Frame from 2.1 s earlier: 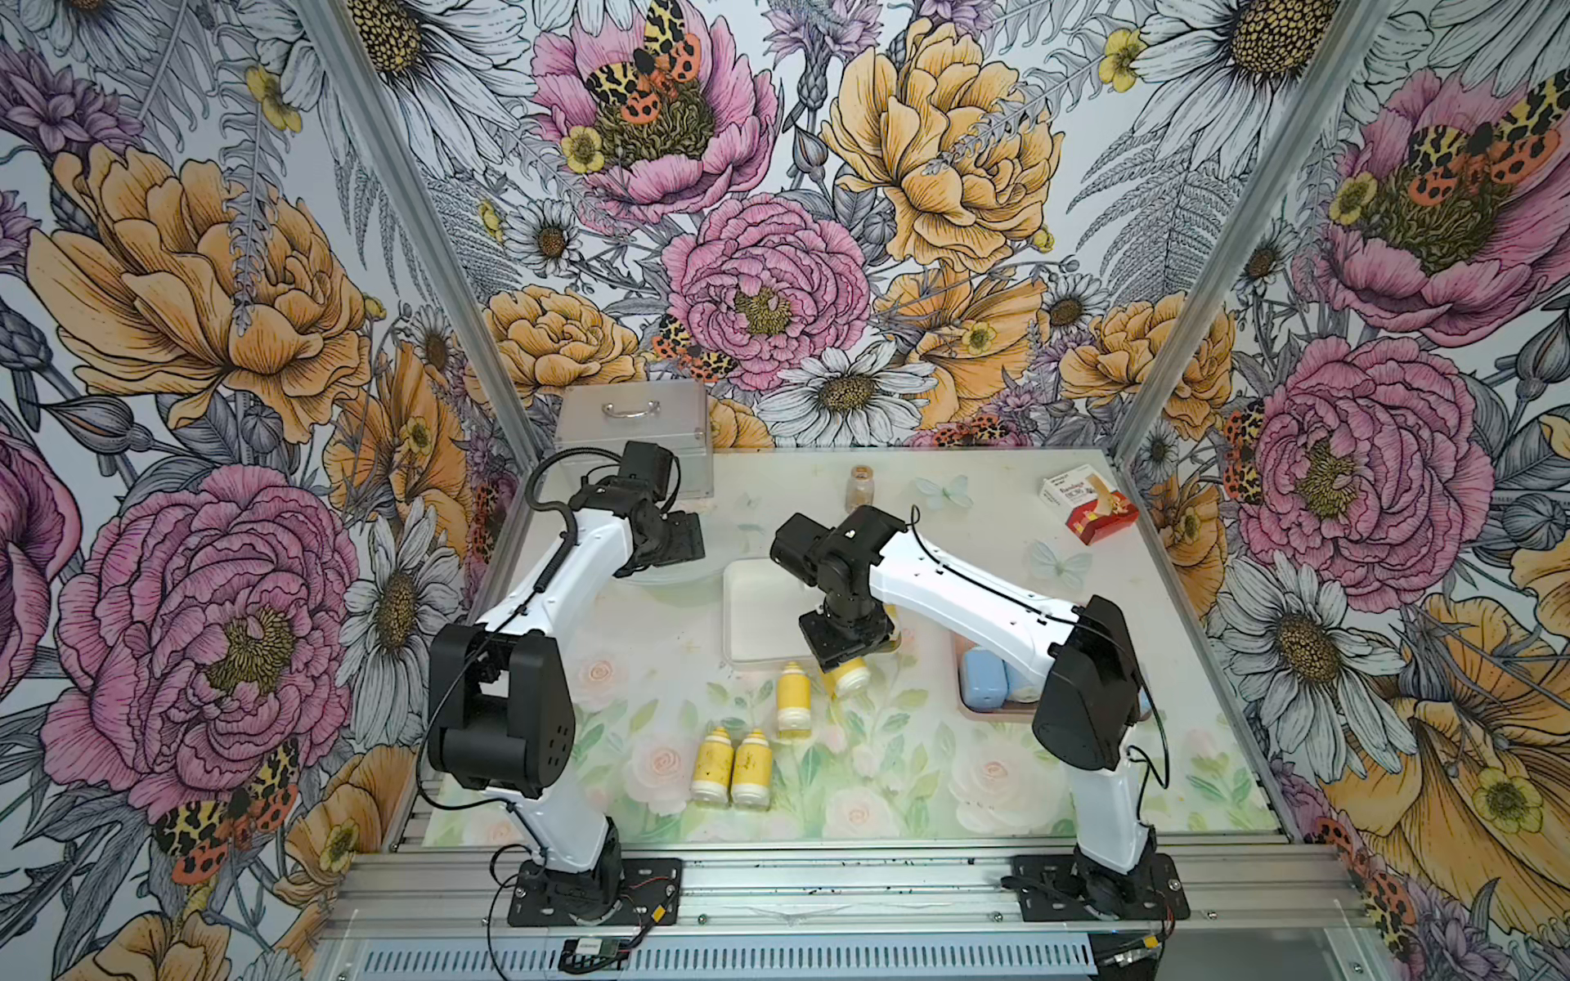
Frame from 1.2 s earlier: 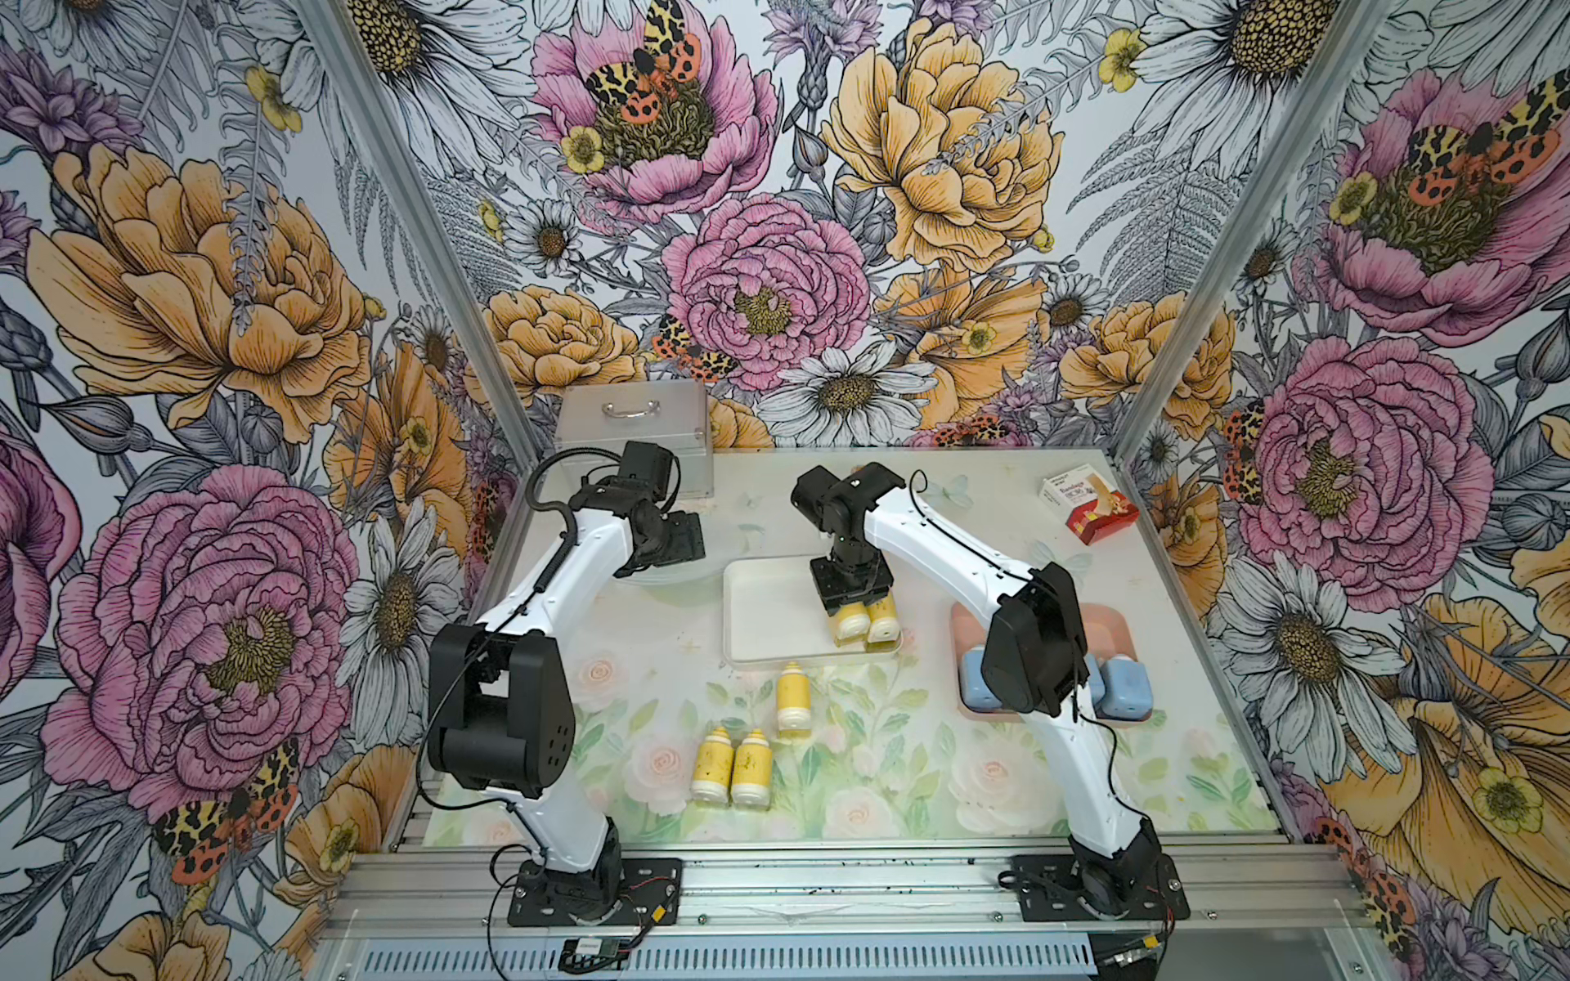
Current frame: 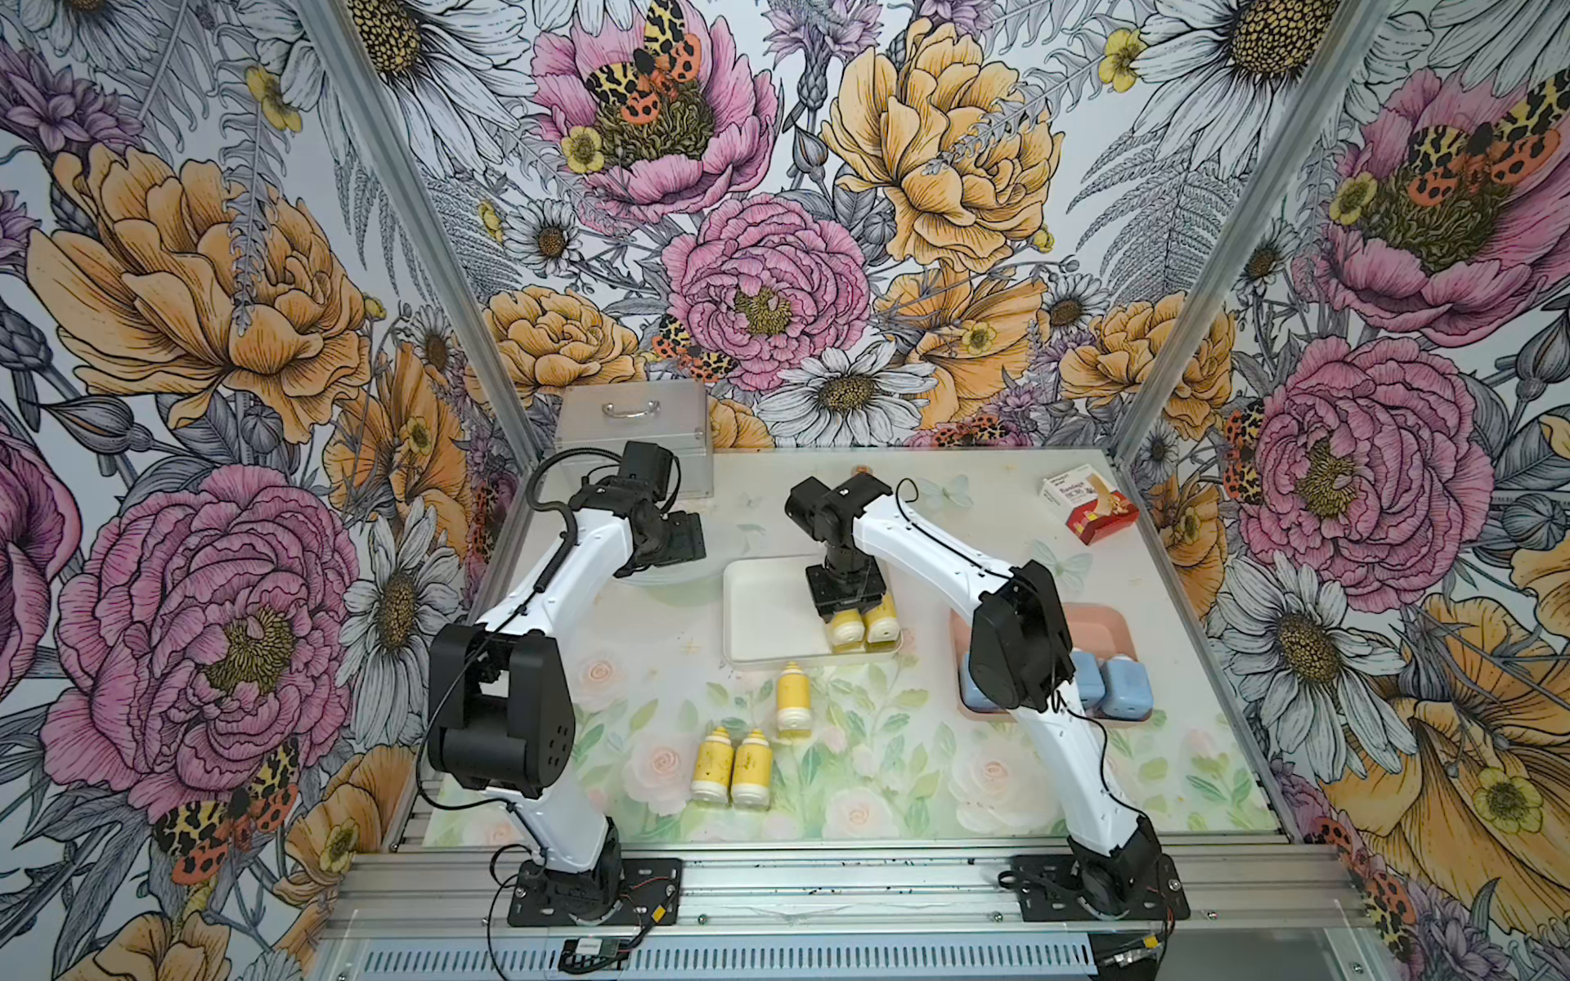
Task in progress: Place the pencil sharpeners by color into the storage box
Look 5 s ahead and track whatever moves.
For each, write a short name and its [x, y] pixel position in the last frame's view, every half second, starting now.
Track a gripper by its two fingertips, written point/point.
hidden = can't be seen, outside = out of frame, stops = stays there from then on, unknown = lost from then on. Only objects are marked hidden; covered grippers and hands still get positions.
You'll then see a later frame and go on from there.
robot's right gripper: [829, 618]/[857, 612] [829, 618]/[856, 612] [829, 618]/[856, 612] [826, 618]/[858, 612] [826, 617]/[860, 611] [827, 617]/[861, 611] [826, 607]/[861, 601] [814, 625]/[853, 616] [795, 693]/[837, 679] [778, 705]/[821, 692] [773, 712]/[815, 699]

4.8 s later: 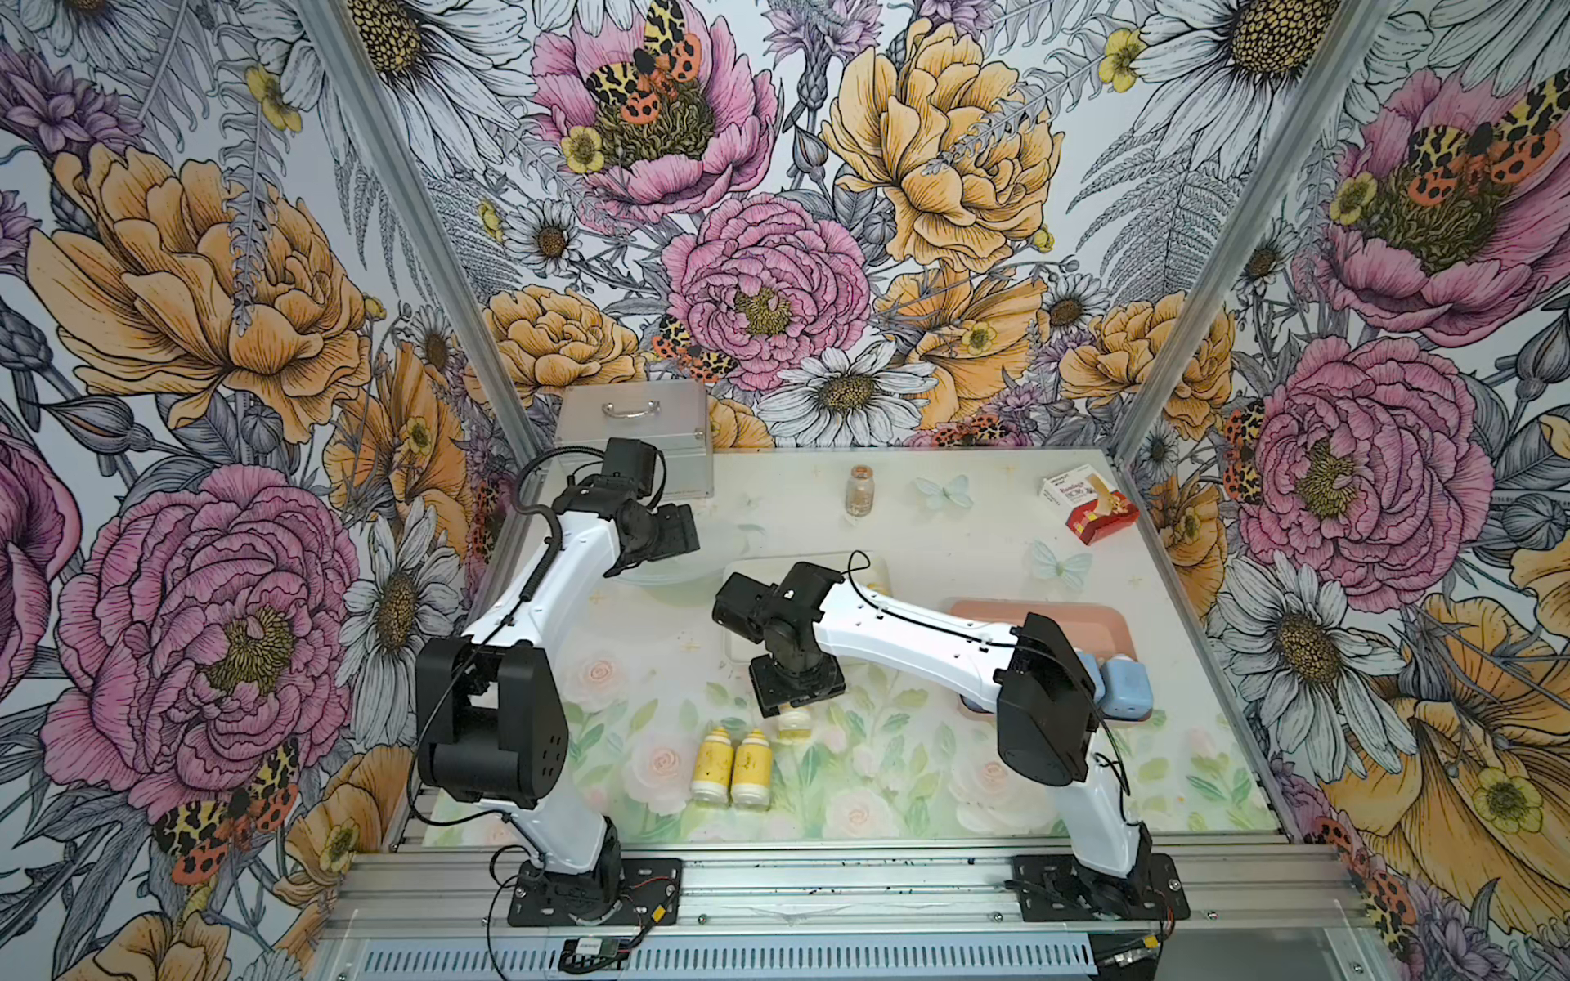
yellow pencil sharpener: [792, 701] [792, 701] [794, 705] [801, 706] [807, 702] [806, 687] [802, 652] [797, 624] stops
robot's right gripper: [775, 709]/[817, 696] [773, 713]/[813, 701] [781, 716]/[814, 706] [787, 718]/[818, 707] [797, 714]/[827, 702] [795, 698]/[826, 684] [781, 657]/[812, 645] [783, 634]/[813, 625] stops

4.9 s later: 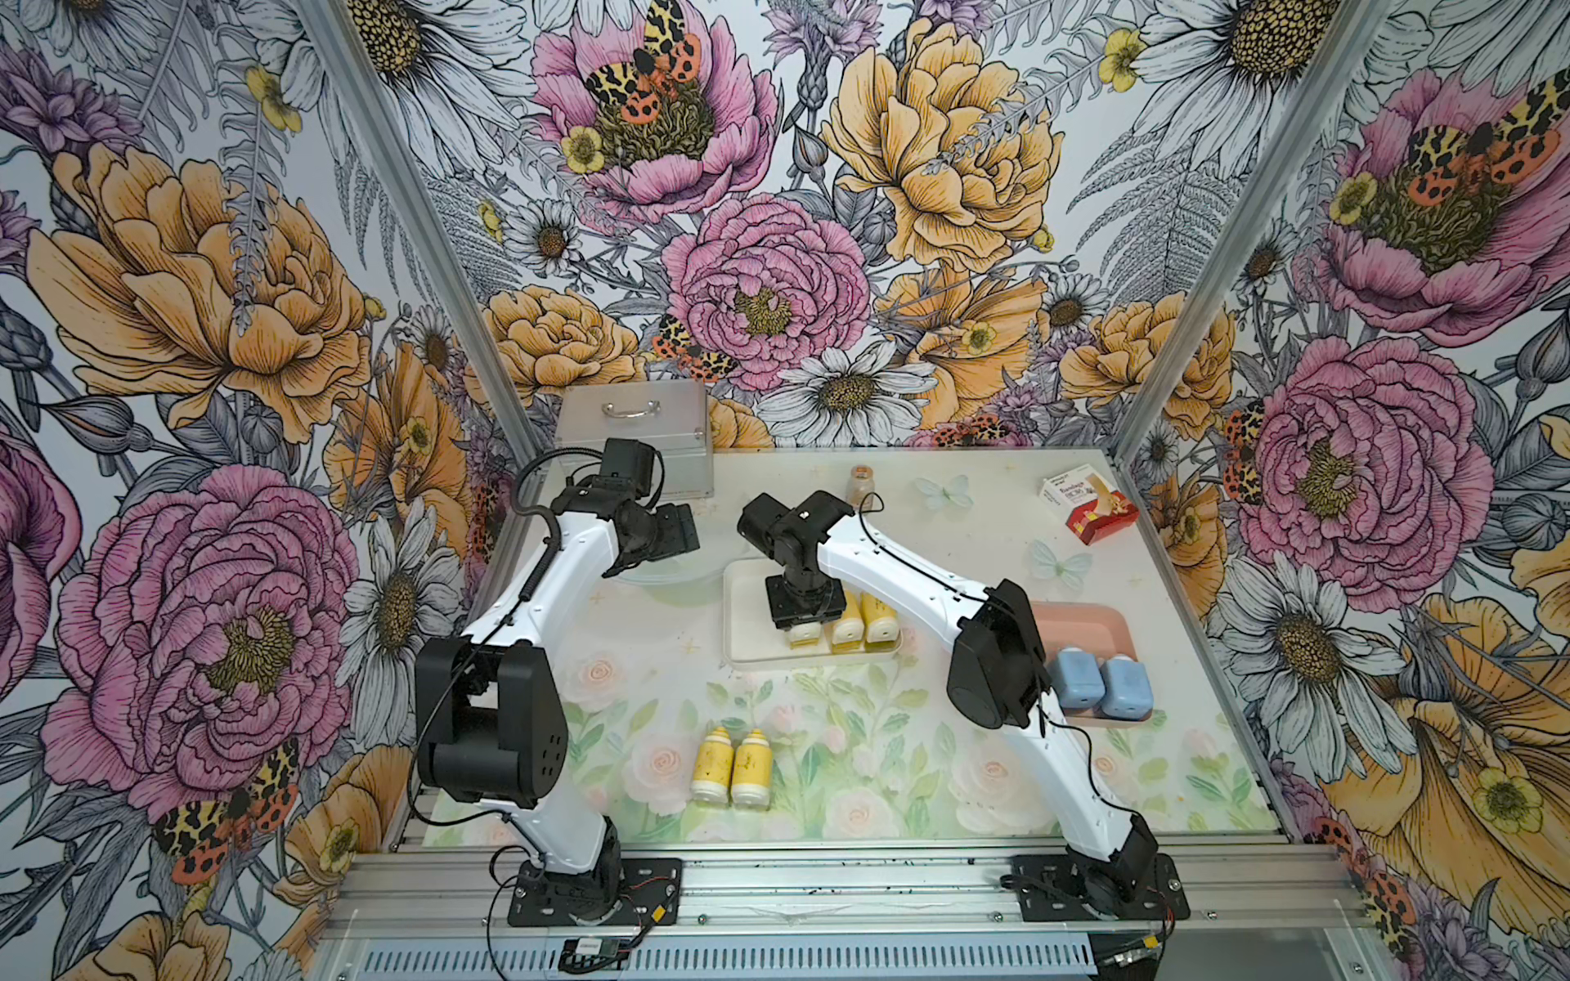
robot's right gripper: [789, 625]/[818, 620] [793, 621]/[823, 617] [796, 627]/[825, 622] [796, 629]/[825, 625] [796, 629]/[825, 625] [794, 631]/[827, 626] [792, 629]/[827, 625] [796, 613]/[832, 609] [799, 601]/[836, 596] [827, 609]/[865, 603] [852, 601]/[891, 596]

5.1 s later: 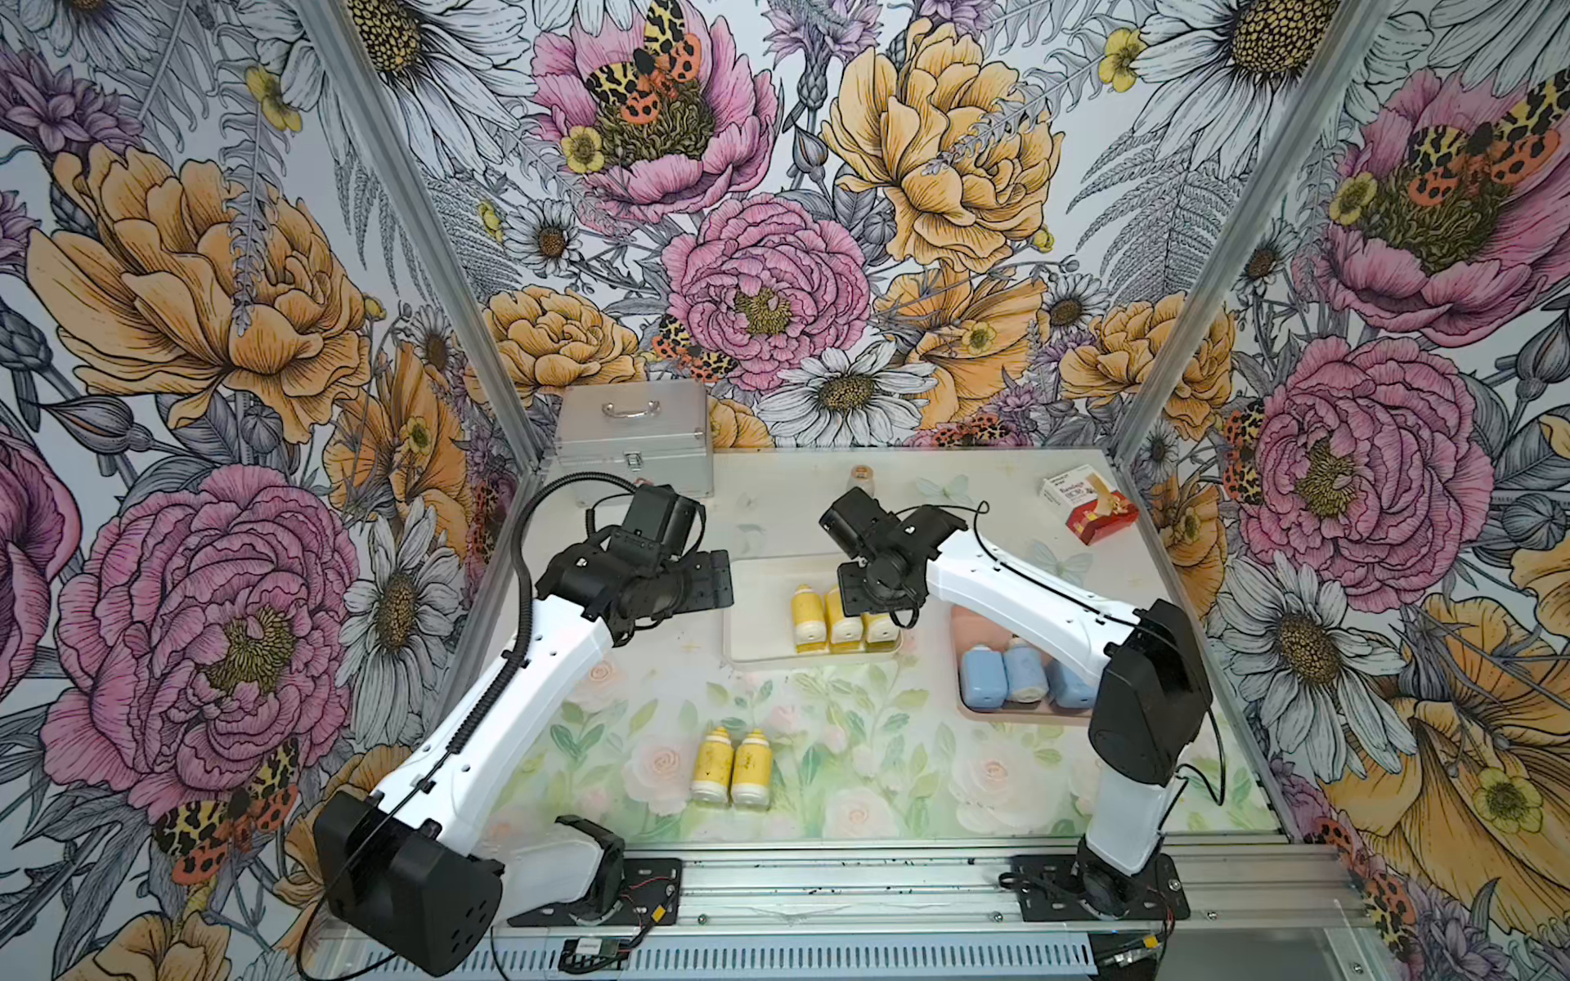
yellow pencil sharpener: [751, 770] [751, 770] [751, 770] [751, 770] [751, 770] [751, 770] [751, 770] [756, 772] [770, 761] [765, 703] [747, 609]
robot's left gripper: [661, 589]/[726, 580] [712, 677]/[779, 678] [719, 735]/[784, 736] [727, 760]/[785, 759] [732, 767]/[783, 766] [732, 770]/[780, 769] [731, 774]/[779, 775] [736, 776]/[777, 778] [753, 764]/[789, 765] [754, 715]/[789, 714] [722, 606]/[756, 600]
robot's right gripper: [853, 598]/[891, 594] [878, 578]/[917, 576] [905, 576]/[945, 576] [904, 578]/[942, 578] [903, 579]/[942, 580] [903, 578]/[942, 579] [901, 576]/[940, 578] [904, 578]/[942, 580] stops

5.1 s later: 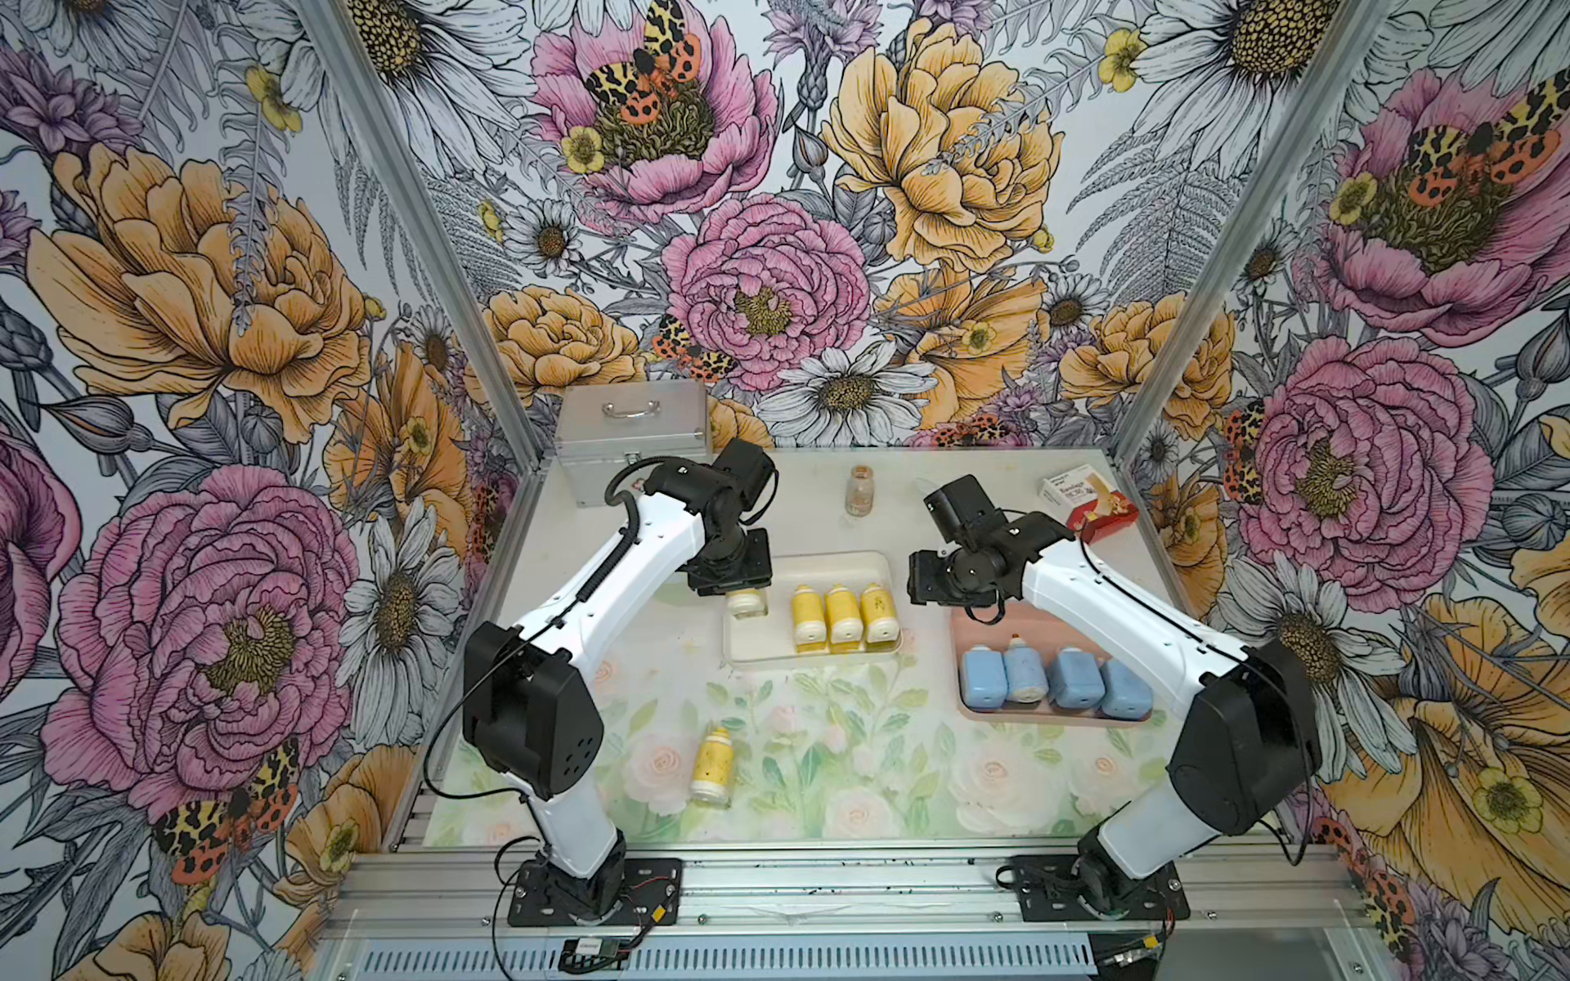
yellow pencil sharpener: [743, 589] [761, 600] [768, 612] stops
robot's left gripper: [729, 591]/[762, 585] [746, 603]/[777, 601] [754, 613]/[785, 612] [756, 615]/[787, 612] [756, 627]/[786, 624] [758, 627]/[789, 624] [759, 628]/[789, 625] [758, 628]/[793, 624] [758, 628]/[794, 624] [757, 624]/[794, 620] [755, 611]/[794, 604]

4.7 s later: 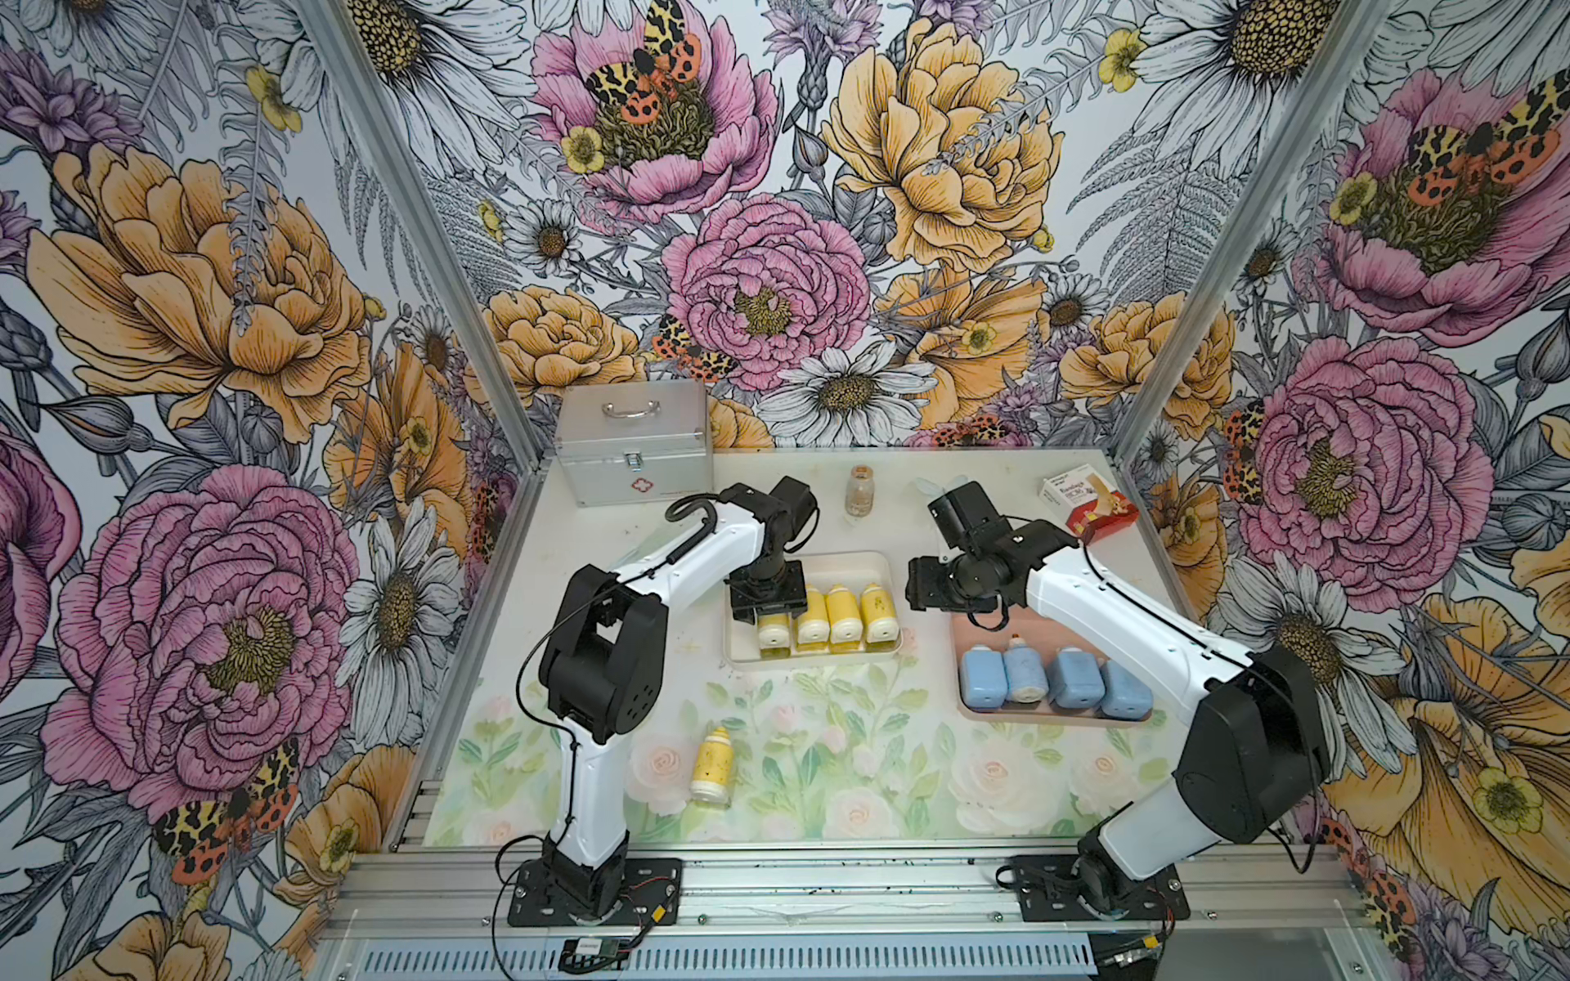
yellow pencil sharpener: [714, 765] [714, 765] [714, 765] [714, 765] [714, 765] [714, 765] [714, 765] [714, 767] [719, 756] [731, 728] [725, 668]
robot's left gripper: [756, 621]/[794, 616] [748, 599]/[789, 591] [712, 638]/[760, 630] [696, 722]/[749, 718] [690, 743]/[744, 738] [680, 759]/[735, 755] [684, 774]/[733, 769] [693, 777]/[733, 773] [698, 777]/[733, 774] [717, 734]/[752, 728] [708, 666]/[742, 662]

